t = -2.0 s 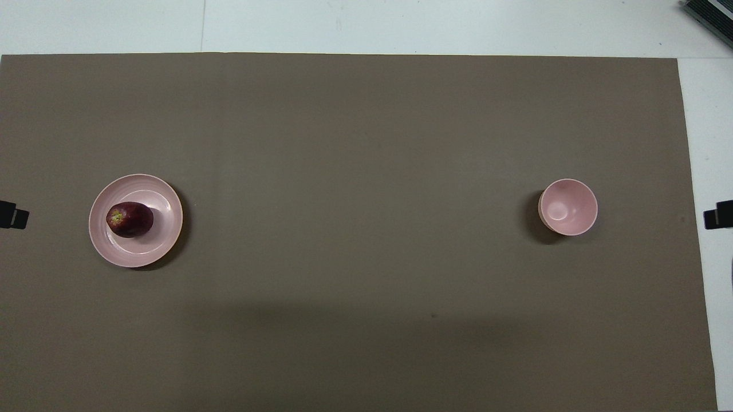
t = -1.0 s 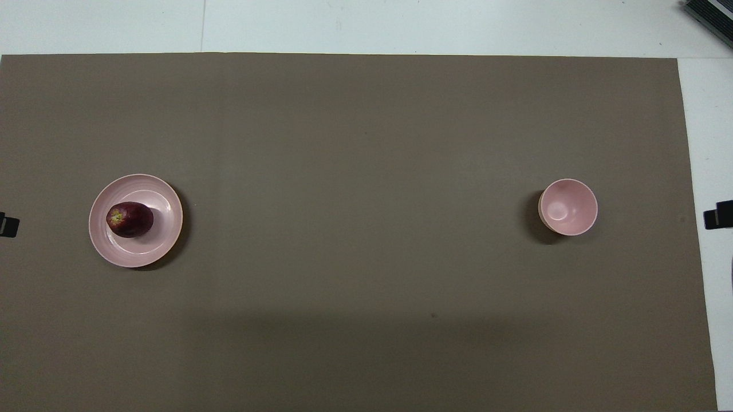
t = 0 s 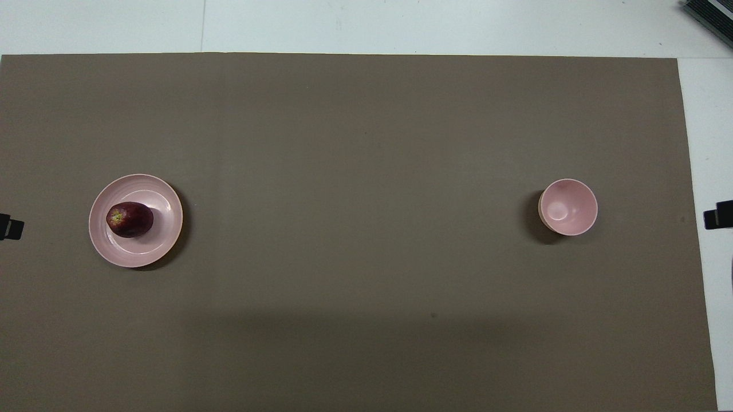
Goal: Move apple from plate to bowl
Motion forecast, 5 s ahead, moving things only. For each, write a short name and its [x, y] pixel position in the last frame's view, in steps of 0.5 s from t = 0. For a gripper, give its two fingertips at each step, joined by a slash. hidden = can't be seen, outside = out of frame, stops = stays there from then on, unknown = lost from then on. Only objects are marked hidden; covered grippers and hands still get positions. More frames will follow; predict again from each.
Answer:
dark red apple: [131, 220] [131, 220] [131, 220] [131, 220] [131, 220] [130, 221] [140, 219] [198, 212] [269, 209] [345, 204] [383, 201]
robot's left gripper: [20, 229]/outside [63, 221]/[1, 213] [111, 217]/[60, 210] [127, 214]/[81, 208] [141, 216]/[99, 211] [142, 221]/[109, 217] [149, 219]/[115, 214] [204, 212]/[174, 211] [283, 203]/[255, 208] [358, 199]/[330, 206] [411, 189]/[383, 202]
robot's right gripper: outside/[712, 221] outside/[720, 223] outside/[712, 225] outside/[671, 232] [721, 230]/[655, 232] [717, 231]/[652, 233] [703, 231]/[641, 233] [655, 232]/[600, 227] [557, 232]/[510, 205] [498, 233]/[465, 184] [464, 224]/[440, 170]

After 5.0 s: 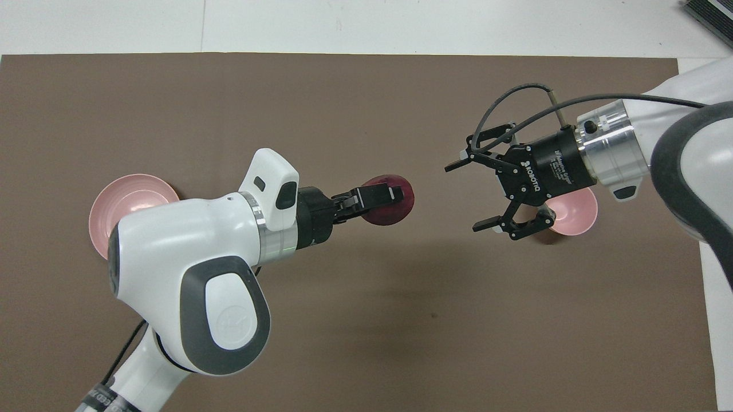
dark red apple: [386, 200] [416, 201] [420, 201] [420, 200] [420, 200] [420, 200] [421, 201] [447, 199] [529, 201] [562, 196] [571, 195]
robot's left gripper: [413, 188]/[385, 202] [429, 194]/[400, 207] [434, 194]/[405, 207] [433, 192]/[404, 205] [434, 193]/[405, 206] [434, 192]/[404, 206] [408, 168]/[374, 188] [353, 153]/[321, 173] [262, 189]/[220, 194] [166, 201]/[117, 202] [105, 178]/[47, 174]
robot's right gripper: [463, 224]/[439, 170] [456, 224]/[434, 169] [447, 222]/[425, 168] [429, 230]/[404, 177] [424, 225]/[404, 182] [424, 225]/[404, 182] [426, 226]/[406, 182] [481, 221]/[459, 182] [544, 205]/[511, 189] [578, 187]/[544, 189] [588, 185]/[556, 190]

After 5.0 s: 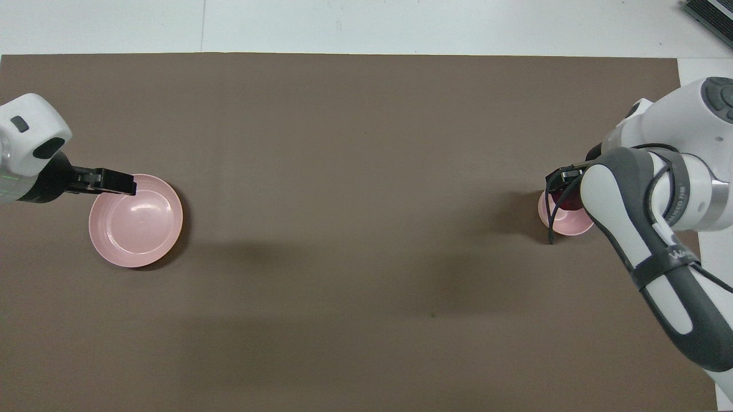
dark red apple: [572, 195] [569, 203] [567, 205] stops
robot's left gripper: [109, 179]/[51, 176] [64, 177]/outside [36, 187]/outside [33, 191]/outside [26, 192]/outside stops
robot's right gripper: [588, 184]/[556, 190] [584, 191]/[552, 197] [581, 193]/[550, 199] [580, 194]/[549, 199] [579, 197]/[548, 202] [586, 196]/[547, 203] [589, 192]/[550, 198] [608, 190]/[562, 189] [669, 197]/[614, 194] [724, 202]/[658, 199] [727, 224]/[661, 222]

